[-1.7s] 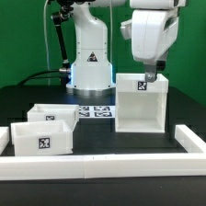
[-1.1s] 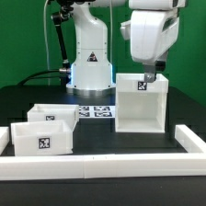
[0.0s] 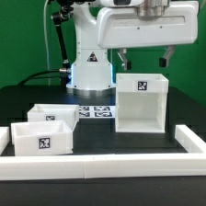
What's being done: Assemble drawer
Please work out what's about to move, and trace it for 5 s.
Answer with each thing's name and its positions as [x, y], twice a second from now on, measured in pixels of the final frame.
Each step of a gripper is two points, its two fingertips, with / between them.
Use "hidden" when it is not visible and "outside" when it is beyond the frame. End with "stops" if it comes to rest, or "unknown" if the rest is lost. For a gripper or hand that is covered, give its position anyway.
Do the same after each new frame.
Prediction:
white drawer housing: [142, 102] [142, 102] [142, 102] [142, 102] [139, 103] [137, 105] [136, 112] [136, 122] [138, 122] [140, 121] [142, 119]
gripper: [131, 69]/[161, 67] [143, 71]/[171, 70] [147, 82]/[175, 81] [154, 83]/[168, 82] [160, 83]/[162, 83] [160, 83]/[162, 83] [161, 89]/[163, 89] [163, 97]/[165, 97] [166, 98]/[168, 98] [170, 99]/[172, 99] [165, 100]/[167, 100]

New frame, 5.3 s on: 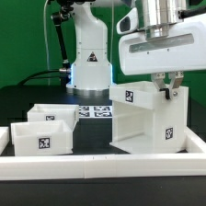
white drawer housing: [148, 118] [160, 122] [169, 125] stops
gripper: [169, 98]/[171, 98] [169, 102]/[170, 102] [176, 107]/[177, 107] [175, 107]/[180, 109] [161, 95]/[187, 97] [153, 83]/[188, 81] [139, 80]/[180, 77] [121, 80]/[159, 75] [70, 92]/[106, 87] [57, 102]/[91, 97] [47, 126]/[79, 122]

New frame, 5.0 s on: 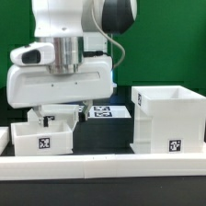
white drawer with knob: [42, 138] [42, 138] [42, 138] [44, 139] [47, 139] [52, 139] [70, 139] [94, 139] [103, 140] [112, 141] [121, 142]
gripper: [47, 126]/[79, 122] [47, 140]/[78, 135] [56, 140]/[69, 138] [62, 139]/[64, 139] [66, 136]/[68, 135] [65, 136]/[67, 135] [76, 135]/[77, 134] [80, 136]/[80, 135] [88, 136]/[88, 135] [102, 139]/[102, 139] [104, 141]/[104, 140]

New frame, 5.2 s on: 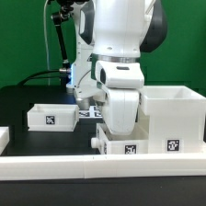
white drawer with knob: [125, 143] [126, 143] [128, 144] [127, 144] [127, 145] [127, 145] [127, 145] [127, 144] [131, 144] [132, 144] [139, 144]
gripper: [109, 141]/[109, 140] [109, 141]/[109, 140] [116, 142]/[116, 141] [115, 143]/[114, 139] [116, 131]/[114, 121] [95, 132]/[93, 119] [83, 139]/[81, 125] [89, 155]/[88, 138] [106, 156]/[105, 139] [106, 156]/[105, 139] [112, 157]/[106, 141]

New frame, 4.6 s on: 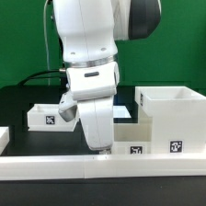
white drawer with knob: [132, 144] [141, 144] [145, 144] [155, 144] [163, 144] stops
gripper: [106, 156]/[105, 139] [114, 156]/[108, 141] [121, 158]/[114, 143] [138, 155]/[130, 139] [111, 156]/[105, 140] [78, 132]/[78, 119] [72, 124]/[75, 112] [60, 123]/[75, 111] [41, 109]/[68, 103] [42, 108]/[72, 104] [47, 107]/[76, 105]

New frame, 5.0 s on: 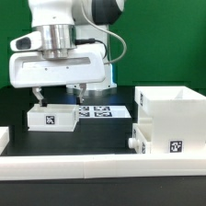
white drawer with knob: [53, 117] [53, 117] [53, 117] [53, 118] [53, 118] [56, 118] [68, 115] [75, 113] [77, 112] [81, 112] [85, 115]
gripper: [47, 107]/[76, 105] [55, 108]/[84, 107] [59, 114]/[87, 113] [62, 120]/[88, 119] [70, 120]/[79, 120] [75, 120]/[77, 120] [87, 116]/[89, 116] [92, 111]/[94, 110] [88, 108]/[89, 107] [86, 108]/[87, 108] [83, 110]/[83, 109]

